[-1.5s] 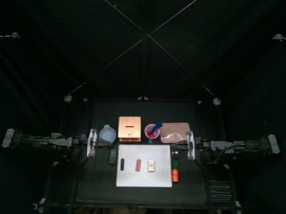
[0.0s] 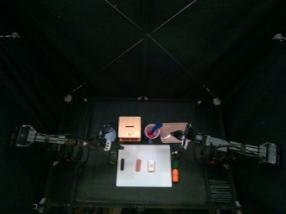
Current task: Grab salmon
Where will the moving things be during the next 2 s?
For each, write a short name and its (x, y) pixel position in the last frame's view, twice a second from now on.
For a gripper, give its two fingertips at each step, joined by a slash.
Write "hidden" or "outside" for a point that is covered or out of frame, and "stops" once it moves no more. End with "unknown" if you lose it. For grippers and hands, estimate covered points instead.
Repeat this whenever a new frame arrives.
robot's left gripper: (122, 147)/(122, 147) (131, 153)/(132, 153) (121, 149)/(122, 149) (124, 158)/(126, 159) (129, 162)/(139, 164)

